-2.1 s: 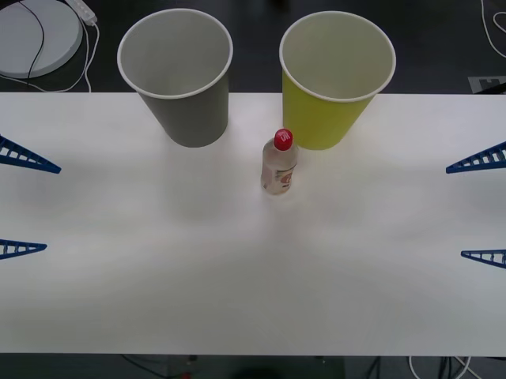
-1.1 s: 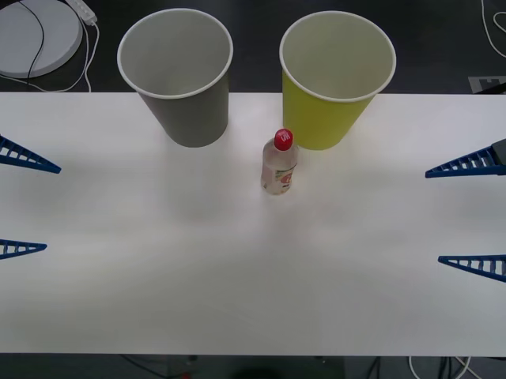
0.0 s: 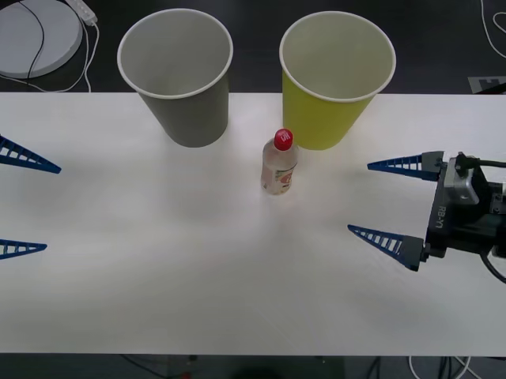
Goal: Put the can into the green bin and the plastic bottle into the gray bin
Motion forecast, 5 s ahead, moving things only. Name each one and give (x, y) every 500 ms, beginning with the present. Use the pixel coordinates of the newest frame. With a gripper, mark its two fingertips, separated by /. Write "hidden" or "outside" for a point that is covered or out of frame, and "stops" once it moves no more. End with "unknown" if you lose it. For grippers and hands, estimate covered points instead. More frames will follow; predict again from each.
robot's right gripper: (350, 226)/(368, 169) (324, 213)/(354, 170) (304, 204)/(340, 170) (290, 193)/(325, 159) (276, 189)/(310, 156) (267, 184)/(301, 152) (255, 178)/(290, 146) (247, 175)/(280, 145) (259, 164)/(268, 156) (262, 163)/(271, 155) (265, 167)/(275, 159)

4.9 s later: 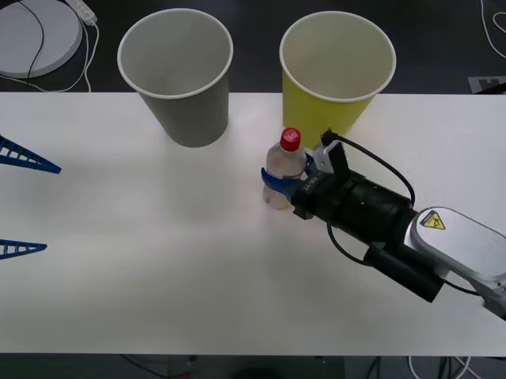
clear plastic bottle with red cap: (285, 171) (286, 171) (279, 158) (272, 144) (279, 111) (287, 79) (295, 54) (303, 32) (289, 20) (271, 11) (251, 3)
robot's right gripper: (265, 166)/(274, 158) (266, 166)/(275, 157) (257, 161)/(265, 152) (245, 140)/(253, 130) (249, 113)/(257, 103) (261, 74)/(270, 67) (267, 45)/(275, 39) (272, 20)/(280, 13) (257, 0)/outside outside outside

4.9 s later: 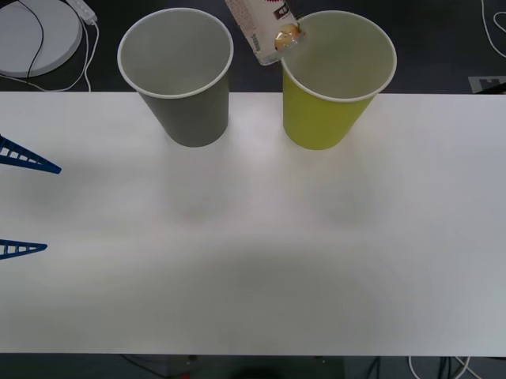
clear plastic bottle with red cap: (254, 3) (232, 1) (214, 0) (186, 0) (170, 0) (166, 2) (175, 32) (201, 85) (204, 81) (205, 84) (201, 77)
robot's right gripper: outside outside outside outside outside outside outside outside outside outside (196, 11)/outside

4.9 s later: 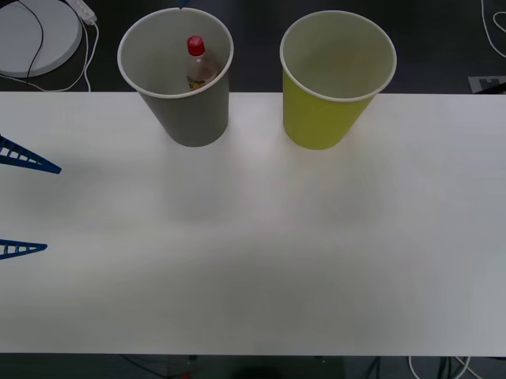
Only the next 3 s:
robot's right gripper: (184, 4)/outside (225, 36)/outside (265, 92)/(286, 39) (292, 147)/(302, 85) (315, 197)/(319, 130) (346, 237)/(341, 166) (369, 261)/(359, 188)

